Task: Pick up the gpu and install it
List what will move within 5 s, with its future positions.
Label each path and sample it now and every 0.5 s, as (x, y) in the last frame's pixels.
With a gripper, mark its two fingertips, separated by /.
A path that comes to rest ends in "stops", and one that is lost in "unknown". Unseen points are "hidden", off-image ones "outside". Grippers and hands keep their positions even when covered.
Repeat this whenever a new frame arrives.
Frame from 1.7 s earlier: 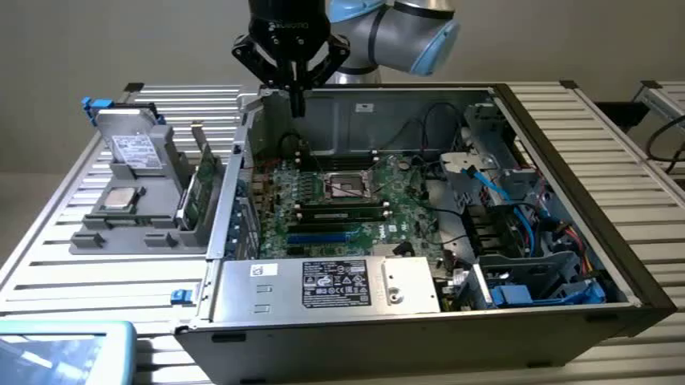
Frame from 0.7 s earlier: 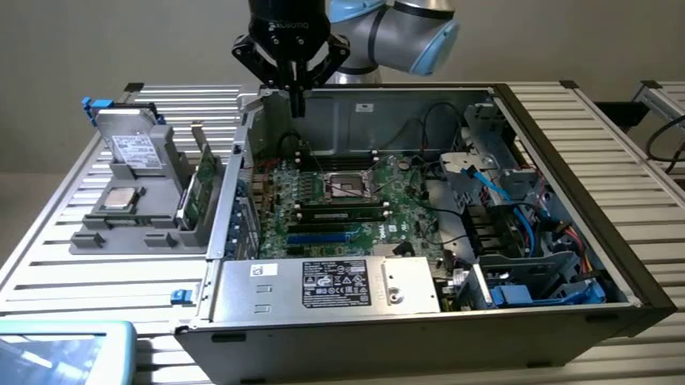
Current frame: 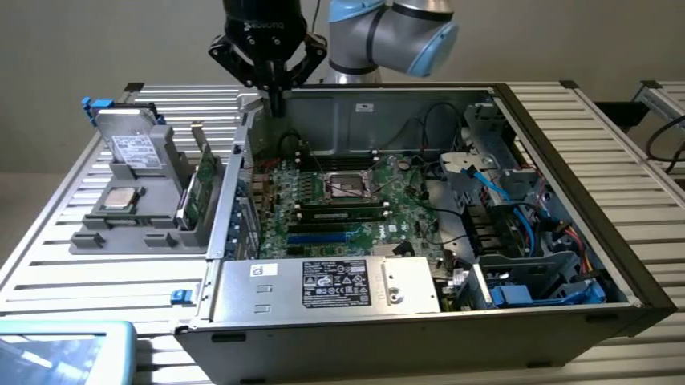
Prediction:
gripper: (280, 111)/(278, 111) (262, 111)/(260, 111) (244, 112)/(242, 112) (226, 112)/(224, 112) (208, 114)/(206, 114) (190, 115)/(189, 115) (179, 114)/(177, 114) (169, 114)/(168, 114) (158, 114)/(157, 113) stops

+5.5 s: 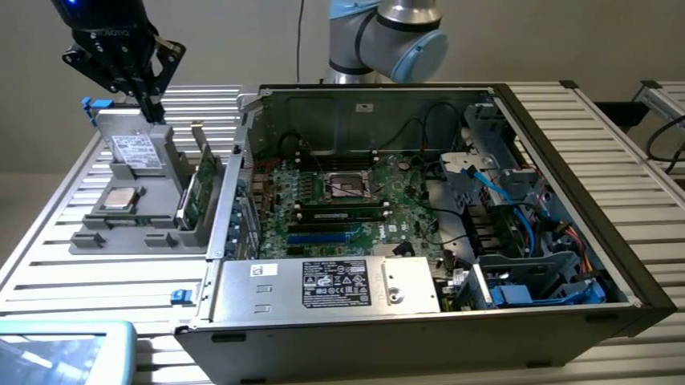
gripper: (156, 115)/(154, 115) (157, 116)/(154, 116) (166, 117)/(144, 117) (166, 121)/(139, 121) (167, 124)/(141, 124) (170, 127)/(144, 127) (172, 132)/(147, 132) (174, 132)/(149, 133) (175, 137)/(150, 138) (177, 142)/(153, 143) (179, 147)/(155, 148)

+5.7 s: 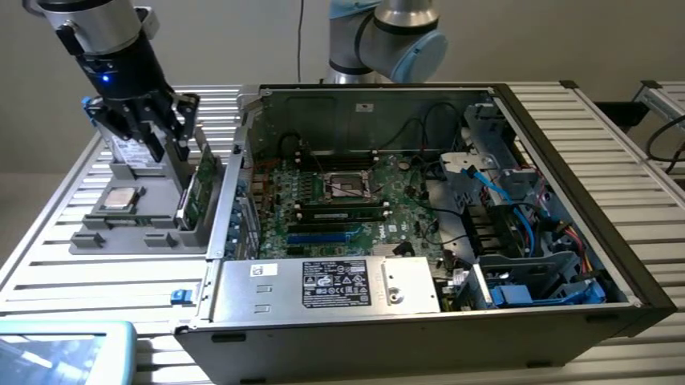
gripper: (183, 155)/(160, 155) (185, 158)/(162, 159) (186, 161)/(163, 162) (187, 163)/(164, 165) (189, 166)/(166, 167) (191, 169)/(168, 171) (193, 174)/(171, 175) (196, 178)/(174, 179) (198, 182)/(176, 182) (201, 185)/(179, 186) (202, 188)/(181, 189)

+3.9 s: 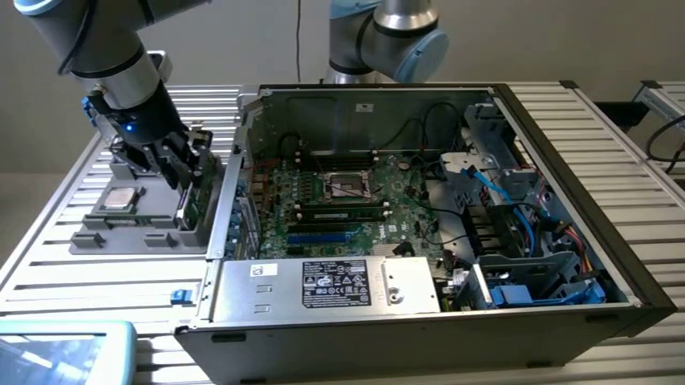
gripper: (197, 181)/(175, 182) (200, 184)/(178, 185) (202, 187)/(181, 188) (203, 189)/(182, 190) (204, 190)/(182, 191) (204, 191)/(183, 192) (205, 192)/(184, 192) (205, 192)/(184, 193) (206, 194)/(185, 194) stops

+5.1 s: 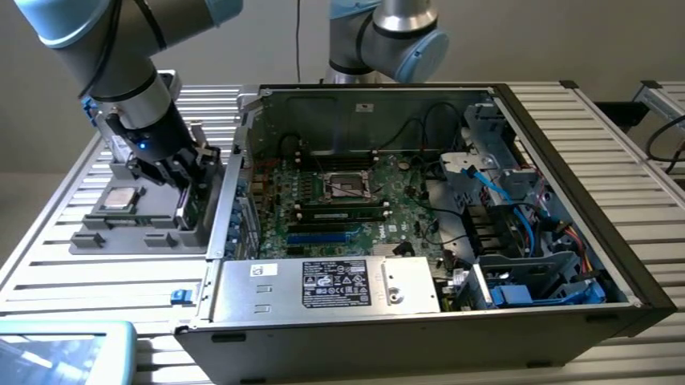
green graphics card: (198, 185) (193, 176) (187, 167) (182, 158) (177, 148) (175, 138) (173, 127) (174, 116) (180, 100) (187, 89) (197, 80)
gripper: (202, 193)/(190, 193) (199, 185)/(187, 185) (194, 175)/(182, 175) (190, 164)/(177, 165) (185, 152)/(172, 153) (180, 140)/(167, 141) (180, 127)/(166, 128) (181, 113)/(167, 114) (188, 99)/(173, 99) (198, 84)/(183, 85) (206, 77)/(190, 78)

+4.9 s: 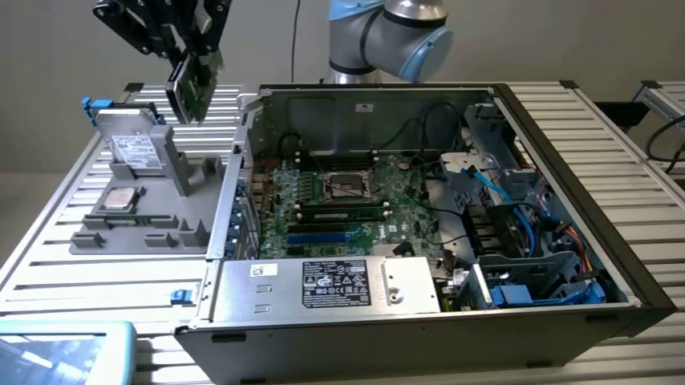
green graphics card: (194, 80) (211, 79) (229, 77) (245, 77) (262, 78) (278, 79) (293, 80) (307, 81) (323, 83) (340, 88) (359, 96)
gripper: (203, 78)/(187, 79) (220, 73)/(203, 74) (239, 74)/(223, 74) (256, 74)/(239, 74) (272, 74)/(256, 74) (289, 75)/(272, 75) (302, 75)/(286, 75) (315, 78)/(298, 77) (328, 80)/(312, 79) (346, 83)/(330, 83) (361, 91)/(345, 90)

